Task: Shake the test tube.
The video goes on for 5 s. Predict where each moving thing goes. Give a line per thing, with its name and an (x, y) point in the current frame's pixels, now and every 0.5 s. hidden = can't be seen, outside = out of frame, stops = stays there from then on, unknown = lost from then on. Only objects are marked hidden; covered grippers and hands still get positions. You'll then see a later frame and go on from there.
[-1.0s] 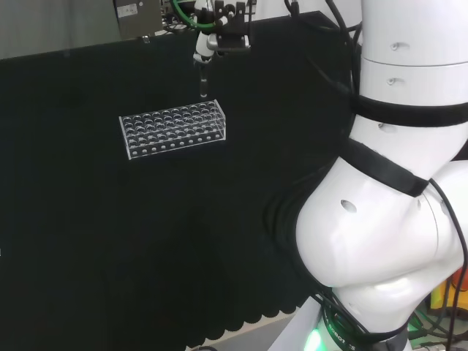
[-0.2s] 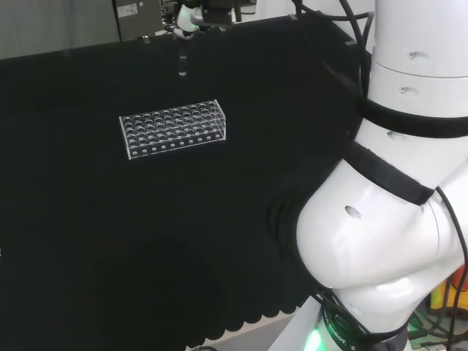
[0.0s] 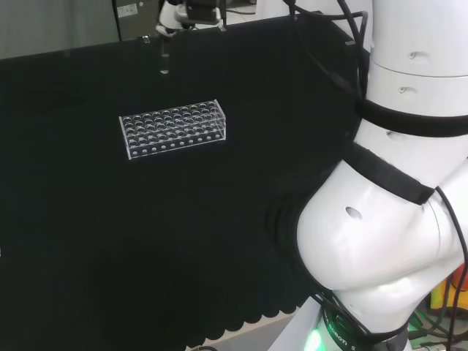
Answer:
clear test tube: (165, 53) (148, 51) (193, 49) (271, 43) (306, 43) (265, 39) (191, 49) (177, 55) (204, 52) (218, 52) (228, 53)
robot's hand: (171, 33) (135, 28) (193, 28) (285, 22) (323, 22) (263, 18) (184, 28) (187, 31) (202, 33) (266, 27) (247, 30)

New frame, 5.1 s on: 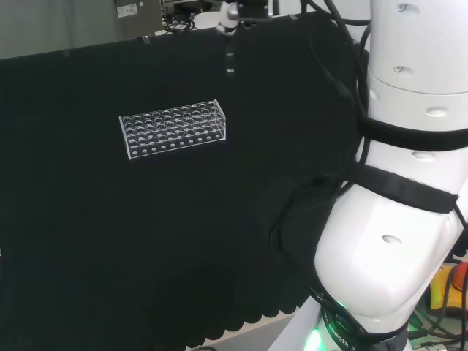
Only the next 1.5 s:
clear test tube: (230, 53) (214, 54) (198, 55) (188, 56)
robot's hand: (237, 32) (173, 39) (163, 37) (212, 33)

